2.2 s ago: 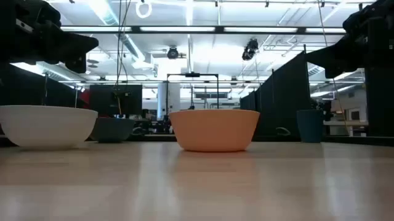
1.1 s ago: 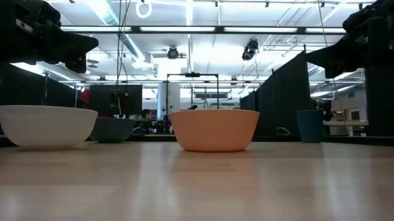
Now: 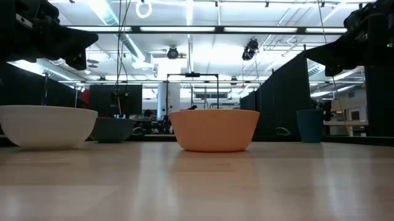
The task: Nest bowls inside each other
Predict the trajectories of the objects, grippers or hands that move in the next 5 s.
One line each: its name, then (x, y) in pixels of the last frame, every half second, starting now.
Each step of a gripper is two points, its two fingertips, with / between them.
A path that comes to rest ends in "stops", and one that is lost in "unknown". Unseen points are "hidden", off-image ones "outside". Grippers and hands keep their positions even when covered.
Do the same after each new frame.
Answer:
red bowl: hidden hidden hidden hidden hidden hidden hidden hidden hidden (391, 36) (247, 33)
robot's right gripper: (302, 55)/(302, 55) (303, 44)/(303, 44) (307, 34)/(307, 34) (325, 48)/(325, 48) outside outside outside outside outside (377, 54)/(377, 54) (251, 48)/(251, 48)

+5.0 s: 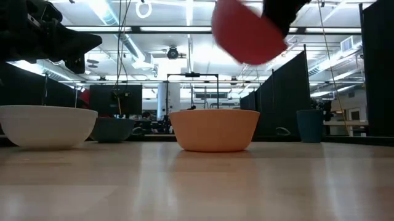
red bowl: (247, 33) (215, 82) (222, 112) (222, 113) (221, 115) (219, 119) (215, 124) stops
robot's left gripper: (101, 41)/(101, 41) (101, 41)/(101, 41) (101, 46)/(101, 46) (101, 48)/(101, 48) (101, 49)/(101, 49) (101, 50)/(101, 50) (101, 45)/(101, 45) (104, 58)/(104, 58) (101, 58)/(101, 58) (118, 49)/(118, 49) (112, 82)/(113, 83)
robot's right gripper: (251, 48)/(251, 48) (224, 87)/(224, 87) (229, 109)/(229, 109) (230, 111)/(230, 111) (229, 115)/(229, 115) (225, 113)/(226, 114) (216, 92)/(218, 96) (216, 59)/(217, 63) (230, 38)/(229, 41) (240, 24)/(240, 28) (243, 20)/(241, 26)

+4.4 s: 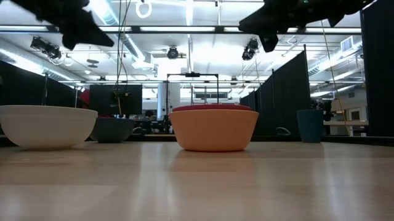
dark gray bowl: (111, 130) (111, 130) (111, 130) (111, 130) (111, 130) (116, 115) (140, 96) (175, 82) (203, 72) (213, 74) (213, 89)
robot's left gripper: (115, 46)/(115, 46) (113, 78)/(114, 78) (106, 99)/(110, 102) (105, 111)/(110, 113) (105, 125)/(109, 127) (112, 119)/(112, 119) (154, 50)/(154, 50) (171, 47)/(171, 47) (192, 58)/(192, 58) (198, 66)/(198, 66) (194, 79)/(194, 79)
robot's right gripper: (240, 25)/(240, 28) (243, 21)/(241, 27) (244, 17)/(242, 24) (245, 18)/(242, 24) (246, 21)/(244, 28) (246, 22)/(244, 28) (245, 26)/(244, 31) (255, 17)/(255, 21) (271, 20)/(271, 23) (272, 22)/(271, 26) (272, 24)/(272, 28)

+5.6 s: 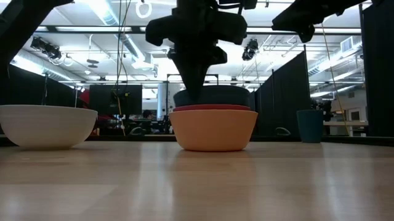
white bowl: (47, 126) (47, 126) (47, 126) (47, 126) (47, 126) (47, 126) (47, 126) (52, 125) (89, 99) (160, 50) (187, 64)
robot's left gripper: (195, 99)/(194, 99) (197, 99)/(194, 99) (193, 84)/(185, 83) (167, 65)/(158, 61) (134, 57)/(132, 54) (73, 95)/(72, 92) (66, 111)/(65, 107) (54, 120)/(53, 119) (100, 84)/(100, 84) (170, 19)/(170, 19) (182, 48)/(182, 48)

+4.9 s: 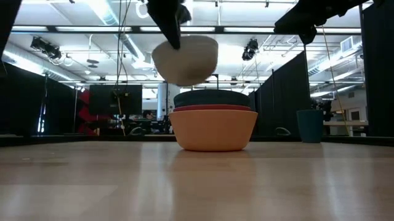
white bowl: (185, 60) (200, 66) (210, 75) (213, 88) (212, 90) (211, 91) (212, 96) (209, 101) (210, 106) (213, 107) (213, 106)
robot's left gripper: (179, 47)/(179, 47) (195, 51)/(195, 51) (203, 65)/(203, 65) (206, 79)/(206, 79) (204, 80)/(204, 80) (203, 81)/(203, 81) (202, 87)/(202, 87) (197, 91)/(197, 91) (203, 98)/(202, 98) (205, 95)/(204, 96) (214, 65)/(211, 64)

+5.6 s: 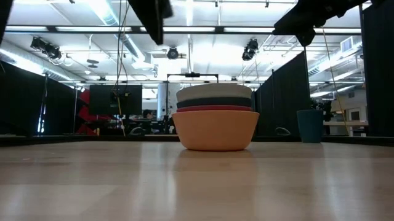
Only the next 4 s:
pink bowl: hidden hidden hidden hidden hidden hidden hidden (118, 18) (157, 24)
robot's left gripper: (160, 43)/(157, 39) (83, 51)/(76, 41) outside outside outside outside outside (98, 37)/(98, 37) (166, 34)/(166, 34)

